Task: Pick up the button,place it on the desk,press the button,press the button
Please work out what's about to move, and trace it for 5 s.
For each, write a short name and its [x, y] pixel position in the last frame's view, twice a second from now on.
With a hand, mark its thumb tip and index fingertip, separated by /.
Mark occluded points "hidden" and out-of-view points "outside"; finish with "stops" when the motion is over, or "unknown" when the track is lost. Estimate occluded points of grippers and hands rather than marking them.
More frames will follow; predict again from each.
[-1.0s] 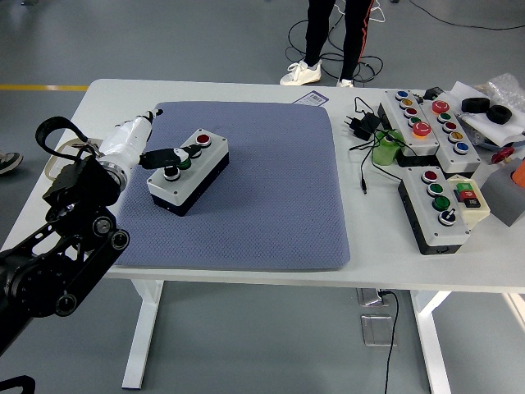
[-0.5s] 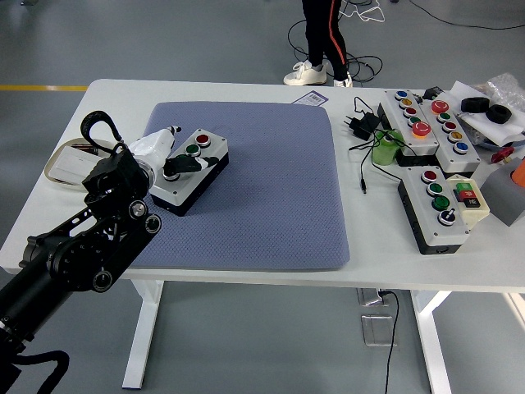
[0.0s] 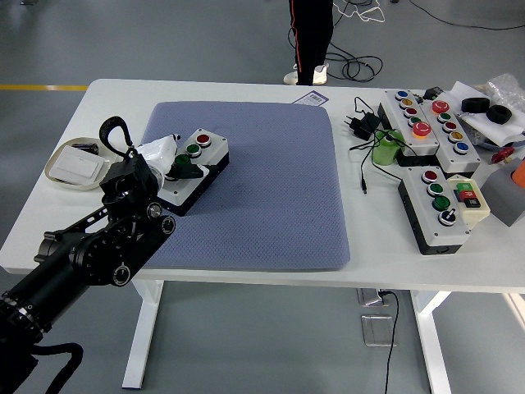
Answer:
grey four-button control box: [188, 172] [189, 172] [186, 173] [197, 169] [262, 178] [255, 196] [246, 201] stops
white five-fingered robot hand: [215, 170]/[180, 137] [217, 181]/[185, 141] [205, 187]/[181, 144] [208, 186]/[189, 140] [264, 202]/[269, 147] [251, 220]/[273, 169] [243, 223]/[263, 173] [247, 226]/[263, 176] [254, 204]/[264, 140] [241, 182]/[255, 134] [243, 184]/[260, 156]
human hand on the right: outside outside outside outside outside [363, 7]/[368, 9] outside [349, 20]/[356, 24] outside [375, 2]/[381, 7] outside

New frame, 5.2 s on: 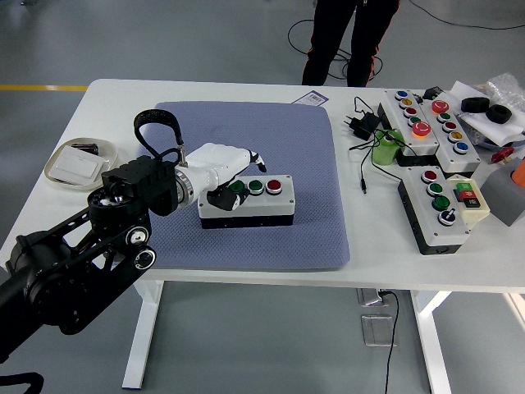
grey four-button control box: [246, 201] [246, 201] [244, 205] [246, 201] [246, 201] [245, 202] [243, 202] [242, 200] [242, 200] [230, 177] [201, 154]
white five-fingered robot hand: [248, 191]/[265, 172] [247, 200]/[262, 183] [240, 214]/[254, 191] [265, 191]/[283, 167] [267, 198]/[284, 178] [261, 207]/[273, 186] [257, 203]/[272, 181] [268, 175]/[278, 145] [289, 150]/[291, 109] [293, 137]/[292, 111] [247, 114]/[254, 94]
human hand on the right: outside outside outside [386, 9]/[389, 15] [382, 8]/[386, 12] [419, 20]/[425, 24] [435, 32]/[441, 36] [428, 40]/[434, 44] [371, 87]/[385, 109] [273, 134]/[297, 180] [231, 120]/[249, 155]
human hand on the left: outside outside outside [268, 2]/[264, 3] [267, 8]/[262, 11] [313, 9]/[308, 10] [332, 9]/[326, 10] [328, 25]/[323, 28] [297, 46]/[294, 51] [253, 40]/[251, 44] [229, 30]/[226, 33]

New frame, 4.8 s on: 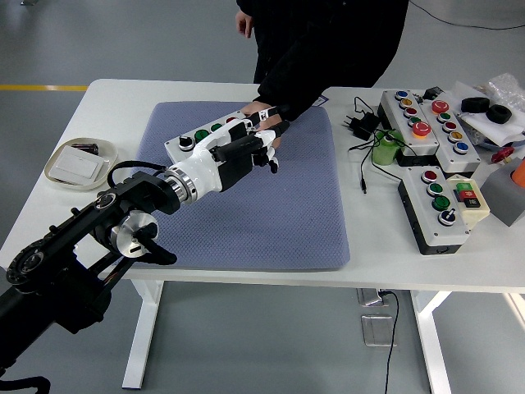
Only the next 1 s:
grey four-button control box: [212, 143] [185, 170] [185, 161]
white five-fingered robot hand: [288, 123]/[289, 108] [185, 100]/[202, 75] [110, 88]/[125, 62]
human hand on the right: [242, 112]/[267, 149] [214, 131]/[222, 165] [212, 124]/[226, 163]
human hand on the left: [249, 34]/[246, 37] [199, 24]/[197, 28] [186, 31]/[184, 35]

